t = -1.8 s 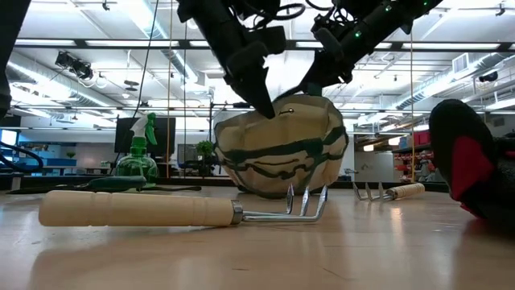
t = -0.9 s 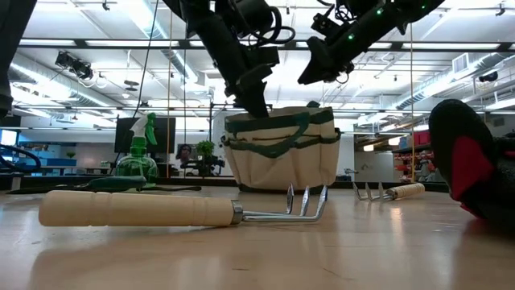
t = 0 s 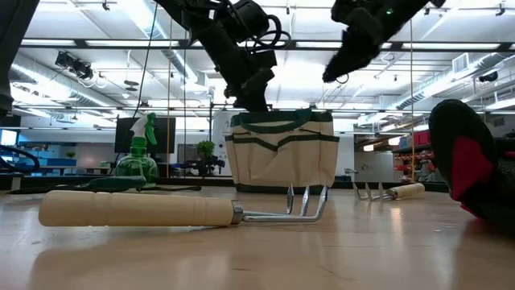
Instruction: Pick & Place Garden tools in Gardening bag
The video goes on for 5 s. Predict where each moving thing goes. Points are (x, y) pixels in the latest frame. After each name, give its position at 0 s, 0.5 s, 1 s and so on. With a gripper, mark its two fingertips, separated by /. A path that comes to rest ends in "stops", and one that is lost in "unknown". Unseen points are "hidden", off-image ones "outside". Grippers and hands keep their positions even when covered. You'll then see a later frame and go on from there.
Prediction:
wooden-handled hand rake: (390, 192) (390, 192) (390, 192) (390, 192) (390, 192) (390, 192) (392, 192) (398, 192) (378, 148) (329, 62) (303, 32)
robot's left gripper: (266, 119)/(268, 119) (256, 90)/(258, 90) (247, 72)/(248, 72) stops
robot's right gripper: (326, 78)/(326, 80) (379, 98)/(372, 99) (408, 130)/(396, 128) (412, 164)/(398, 159) (405, 176)/(392, 169) (410, 199)/(395, 192) (410, 201)/(398, 195) (410, 201)/(407, 200) (381, 153)/(378, 153) (326, 54)/(324, 56) (300, 38)/(300, 39)

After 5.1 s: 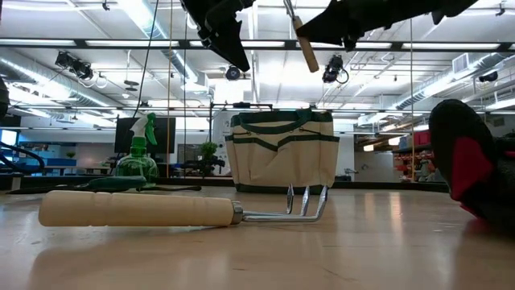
wooden-handled hand rake: (299, 29) (291, 53) (285, 83) (289, 98) (292, 106) (293, 107) hidden hidden hidden hidden hidden
robot's left gripper: (247, 69)/(248, 69) (247, 69)/(248, 69) (247, 69)/(248, 69) (247, 69)/(249, 68) (247, 69)/(249, 68) (247, 69)/(249, 68) (247, 69)/(249, 68) (247, 69)/(249, 68) (236, 77)/(237, 76) (165, 96)/(168, 96) (113, 124)/(115, 125)
robot's right gripper: (298, 34)/(299, 36) (287, 57)/(288, 57) (282, 87)/(283, 88) (288, 102)/(289, 102) (292, 110)/(293, 111) (293, 112)/(294, 112) (292, 111)/(294, 112) (288, 101)/(290, 102) (289, 62)/(289, 66) (290, 52)/(290, 56) (291, 53)/(290, 57)

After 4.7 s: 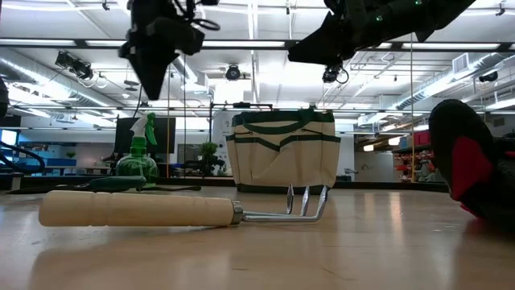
dark green garden tool with strap: (95, 185) (95, 185) (95, 185) (95, 185) (95, 185) (95, 185) (95, 185) (95, 185) (103, 178) (130, 144) (165, 111)
robot's left gripper: (153, 100)/(155, 99) (119, 135)/(123, 136) (112, 158)/(123, 160) (129, 165)/(145, 165) (128, 177)/(143, 179) (119, 189)/(133, 194) (120, 190)/(134, 195) (123, 192)/(133, 195) (126, 193)/(129, 194) (136, 163)/(139, 164) (182, 107)/(184, 108)

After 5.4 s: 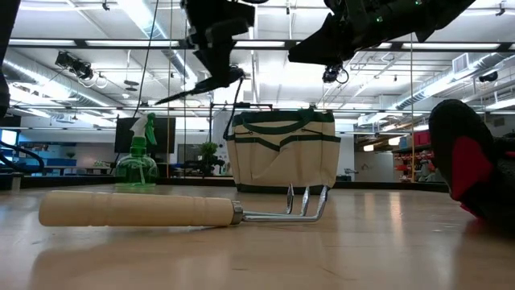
dark green garden tool with strap: (204, 86) (236, 85) (262, 81) (277, 81) (276, 87) (272, 90) hidden hidden hidden hidden hidden
robot's left gripper: (224, 86)/(226, 86) (254, 82)/(256, 81) (281, 66)/(283, 64) (295, 75)/(297, 74) (287, 82)/(289, 81) (287, 83)/(289, 82) (288, 81)/(292, 79) (286, 81)/(292, 79) (271, 93)/(276, 91) (256, 94)/(259, 88) (238, 87)/(242, 78)

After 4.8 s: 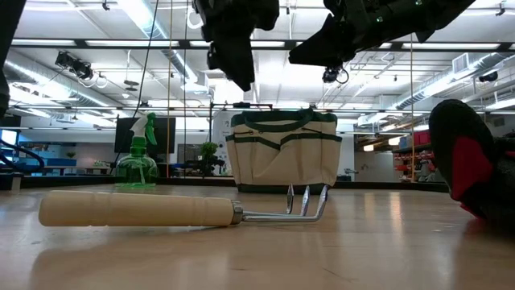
wooden-handled hand rake: (182, 208) (182, 208) (182, 208) (182, 208) (182, 208) (182, 208) (186, 208) (185, 209) (185, 208) (186, 170) (188, 107)
robot's left gripper: (248, 89)/(251, 81) (225, 73)/(229, 60) (194, 37)/(197, 12) (174, 73)/(177, 48) (160, 144)/(164, 129) (148, 183)/(151, 176) (149, 221)/(153, 221) (145, 230)/(148, 231) (147, 232)/(149, 233) (152, 209)/(152, 210) (151, 133)/(152, 133)
robot's right gripper: (291, 56)/(291, 60) (292, 57)/(291, 61) (292, 57)/(291, 62) (293, 60)/(293, 65) (294, 61)/(293, 66) (295, 64)/(294, 68) stops

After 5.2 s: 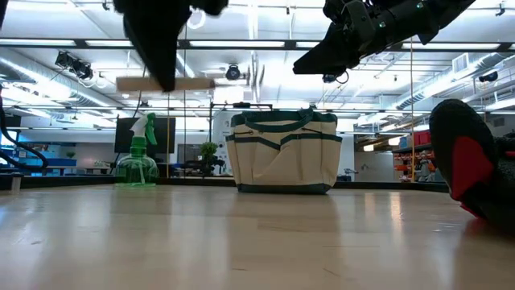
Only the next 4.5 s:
wooden-handled hand rake: (189, 82) (212, 41) (234, 33) (250, 48) (259, 61) (266, 74) (271, 84) hidden hidden hidden
robot's left gripper: (166, 93)/(168, 92) (198, 40)/(200, 39) (217, 49)/(219, 48) (243, 53)/(245, 51) (258, 77)/(260, 75) (261, 96)/(264, 94) stops
robot's right gripper: (296, 67)/(295, 71) (297, 68)/(296, 72) (297, 68)/(296, 72) (297, 68)/(296, 72) (296, 67)/(296, 72) (295, 65)/(295, 69) (295, 64)/(294, 69) (295, 64)/(294, 69) (296, 67)/(296, 72) (331, 54)/(321, 63)

